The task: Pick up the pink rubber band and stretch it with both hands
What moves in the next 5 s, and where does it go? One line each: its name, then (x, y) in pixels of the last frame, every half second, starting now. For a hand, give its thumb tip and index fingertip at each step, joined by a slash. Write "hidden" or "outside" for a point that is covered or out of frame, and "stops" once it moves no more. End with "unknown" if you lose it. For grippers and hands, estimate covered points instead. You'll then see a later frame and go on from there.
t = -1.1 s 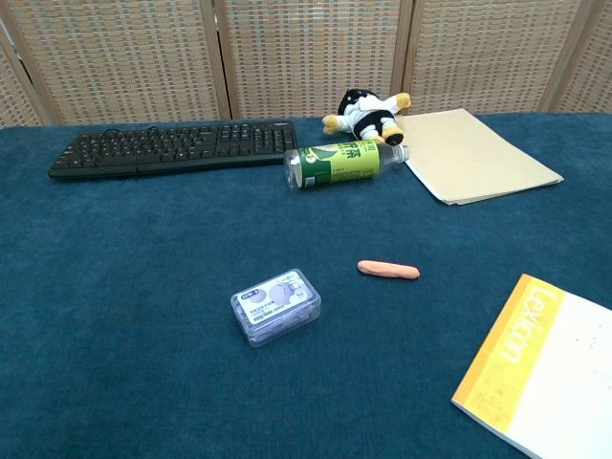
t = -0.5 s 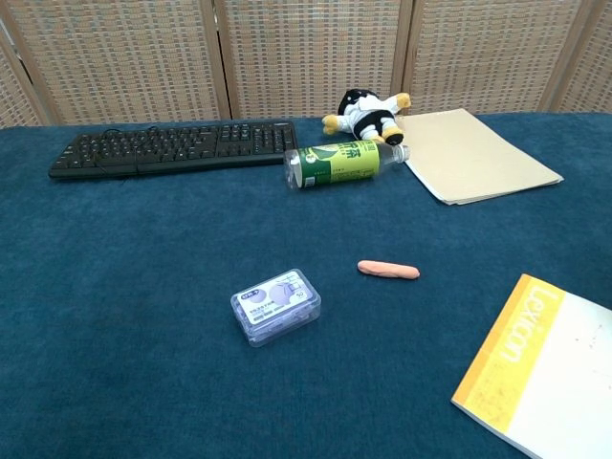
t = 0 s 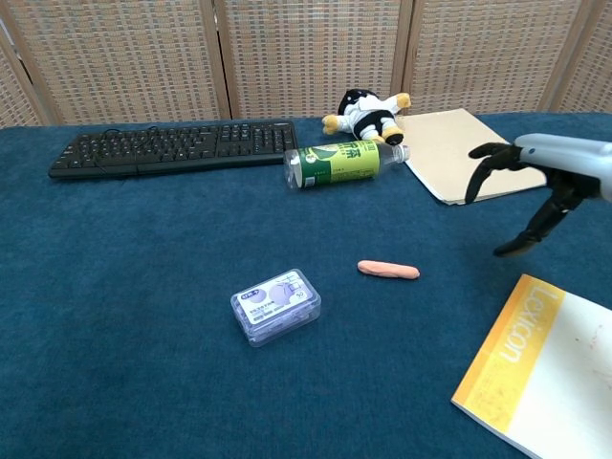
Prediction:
pink rubber band: (388, 270) (388, 270) (388, 270) (388, 269) (380, 258) (328, 217) (254, 164) (254, 171) (263, 172) stops
left robot hand: outside outside outside outside outside outside outside (121, 154)/(149, 103) (204, 170)/(226, 133) (228, 181)/(246, 149) (245, 186)/(261, 159)
right robot hand: (495, 252)/(469, 202) (405, 273)/(394, 247) (390, 277)/(380, 257) (388, 276)/(381, 262) (380, 263)/(373, 252) (328, 221)/(325, 210) (254, 167)/(255, 156) (254, 173)/(255, 163) (263, 173)/(267, 163) (265, 179)/(264, 168) (265, 178)/(266, 166)

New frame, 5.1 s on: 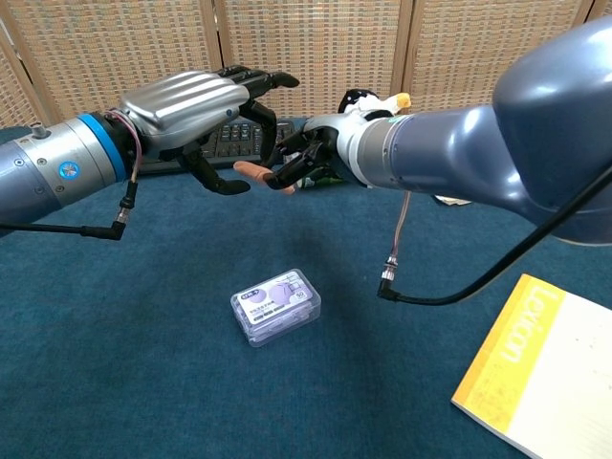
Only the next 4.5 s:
pink rubber band: (264, 176) (271, 176) (275, 177) (277, 174) (280, 172) (287, 167) (292, 157) (286, 129) (351, 136) (462, 182)
left robot hand: (249, 186)/(264, 161) (253, 187)/(265, 162) (258, 183)/(268, 164) (263, 175)/(269, 163) (266, 170)/(273, 158) (265, 159)/(269, 148) (248, 134)/(252, 125) (188, 78)/(190, 68) (88, 30)/(87, 19) (20, 21)/(19, 10)
right robot hand: (265, 177)/(267, 165) (272, 177)/(273, 165) (276, 176)/(277, 165) (278, 175)/(279, 165) (282, 172)/(284, 163) (297, 173)/(298, 163) (323, 176)/(321, 168) (364, 171)/(362, 164) (423, 152)/(421, 145) (468, 131)/(462, 125)

